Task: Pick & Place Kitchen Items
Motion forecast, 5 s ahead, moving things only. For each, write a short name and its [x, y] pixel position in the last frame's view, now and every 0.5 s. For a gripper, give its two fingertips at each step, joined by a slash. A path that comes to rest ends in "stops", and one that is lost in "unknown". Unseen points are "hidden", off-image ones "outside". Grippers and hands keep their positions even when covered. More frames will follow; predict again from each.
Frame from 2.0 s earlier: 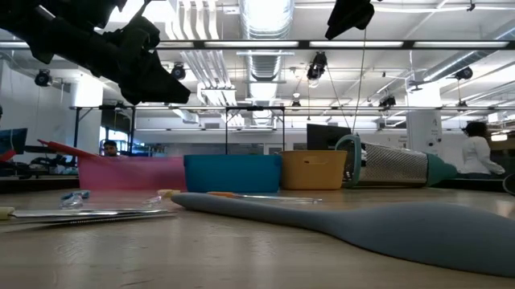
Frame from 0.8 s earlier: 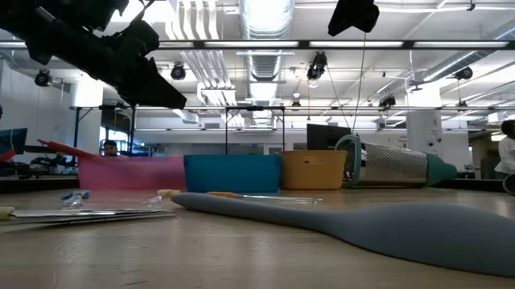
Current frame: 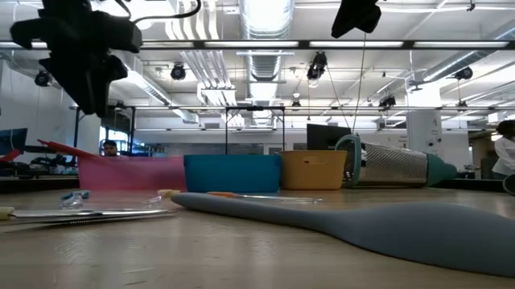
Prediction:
blue spatula with clear handle: [74, 199] [74, 199] [74, 199] [74, 199] [73, 199] [72, 199] [59, 196] [63, 196] [87, 193] [128, 152] [199, 64]
robot's left gripper: [103, 116]/[92, 113] [76, 138]/[58, 139] [84, 148]/[64, 151] [90, 155]/[73, 156] [88, 181]/[71, 183] [83, 198]/[66, 199] [76, 196]/[51, 197] [72, 210]/[43, 212] [68, 210]/[60, 211] [106, 166]/[104, 166] [208, 68]/[208, 67]
robot's right gripper: [334, 31]/[334, 35] [335, 29]/[334, 36] [335, 29]/[334, 38] [336, 25]/[335, 38] [336, 25]/[334, 39] [338, 24]/[337, 35] [340, 26]/[338, 35] [341, 28]/[339, 35] [344, 30]/[342, 36] [347, 30]/[345, 40] [325, 21]/[323, 26]

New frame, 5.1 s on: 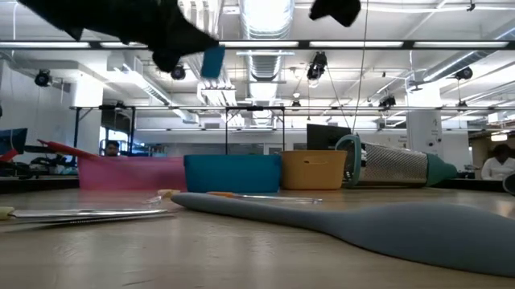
blue spatula with clear handle: [215, 45] [240, 12] [265, 4] [286, 4] [292, 4] [295, 6] [299, 67] [300, 119] [265, 101] [235, 101] [229, 130]
robot's left gripper: [218, 46]/[218, 44] outside outside outside outside [284, 17]/[285, 11] [221, 39]/[226, 35] [208, 30]/[211, 25] [205, 31]/[210, 28] [204, 29]/[209, 26] [205, 27]/[210, 23]
robot's right gripper: [315, 13]/[314, 17] outside outside outside outside outside [284, 63]/[284, 63] [288, 120]/[289, 121] [250, 99]/[250, 99] [235, 95]/[235, 95] [217, 129]/[217, 129]

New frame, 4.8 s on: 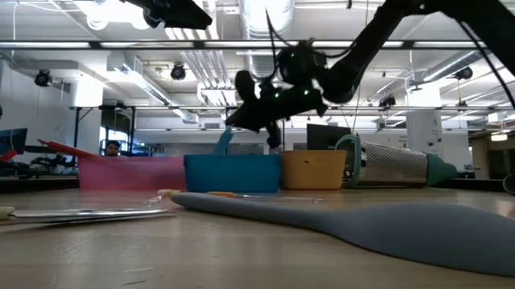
blue spatula with clear handle: [230, 129] [227, 132] [228, 143] [229, 157] [233, 158] hidden hidden hidden hidden hidden hidden
robot's left gripper: [205, 27]/[210, 23] [205, 26]/[210, 22] [205, 27]/[210, 22] [205, 27]/[210, 22] [205, 27]/[210, 22] [204, 28]/[209, 23] [201, 37]/[205, 33] [198, 42]/[202, 38] [199, 44]/[200, 37] [181, 65]/[175, 59] [137, 87]/[122, 73]
robot's right gripper: [227, 117]/[227, 118] [220, 133]/[220, 134] [220, 135]/[221, 136] [220, 140]/[228, 146] [227, 145]/[236, 150] [256, 148]/[263, 148] [292, 134]/[295, 134] [307, 63]/[308, 64] outside outside [372, 3]/[371, 4]

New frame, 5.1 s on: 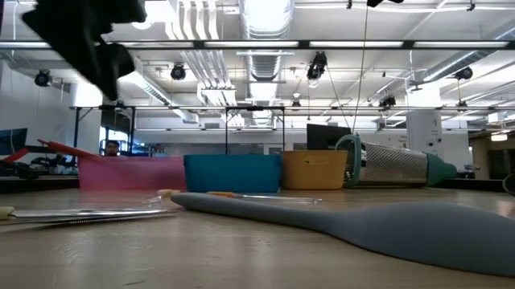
knife with cream handle: [68, 213] [68, 213] [68, 213] [68, 213] [72, 211] [76, 164] [114, 106] [174, 57] [222, 60] [255, 42] [267, 59]
robot's left gripper: [117, 97]/[101, 82] outside outside outside outside outside [32, 122]/[24, 122] [124, 72]/[120, 70] [182, 67]/[179, 67] [214, 52]/[212, 51] [214, 52]/[211, 51]
robot's right gripper: [372, 3]/[371, 4] [363, 7]/[363, 7] [358, 3]/[358, 3] [357, 2]/[357, 2] [357, 2]/[357, 3] [358, 2]/[357, 3] outside outside [280, 12]/[281, 27] [280, 30]/[282, 43] [282, 42]/[282, 44]

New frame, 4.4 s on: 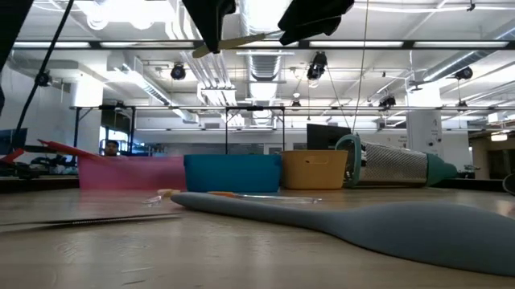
knife with cream handle: [253, 39] [264, 56] [276, 73] [288, 89] [301, 104] [309, 134] [308, 144] [306, 148] [308, 154] [311, 159] [313, 163]
robot's left gripper: [214, 52]/[212, 50] [213, 52]/[211, 52] [219, 52]/[213, 52] [203, 26]/[205, 31] [183, 24]/[189, 26] [185, 21]/[192, 19] [185, 18]/[192, 16] [181, 20]/[188, 18] stops
robot's right gripper: [281, 26]/[282, 42] [281, 42]/[282, 44] [292, 58]/[293, 60] [305, 97]/[307, 97] [294, 111]/[296, 112] [298, 139]/[301, 140] [285, 121]/[288, 122] [275, 142]/[278, 142] [287, 155]/[290, 156] [291, 162]/[294, 162] [283, 159]/[297, 163]

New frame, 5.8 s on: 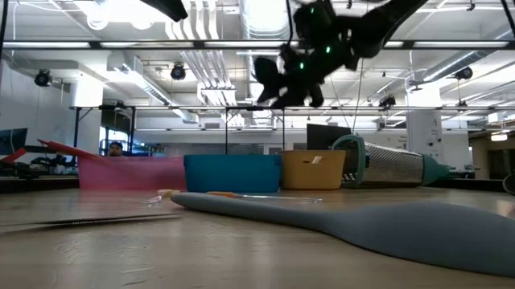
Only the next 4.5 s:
black tongs: [511, 185] [511, 185] [511, 185] [511, 185] [511, 185] [511, 185] [511, 185] [511, 185] [506, 186] [482, 191]
robot's left gripper: [178, 19]/[185, 17] [177, 23]/[182, 18] [176, 24]/[179, 20] [169, 41]/[165, 37] [153, 87]/[145, 88] [158, 84]/[154, 87] [160, 82]/[157, 85] stops
robot's right gripper: [259, 106]/[271, 111] [266, 33]/[274, 39] [302, 1]/[304, 7] outside outside [463, 70]/[454, 73] outside outside outside outside

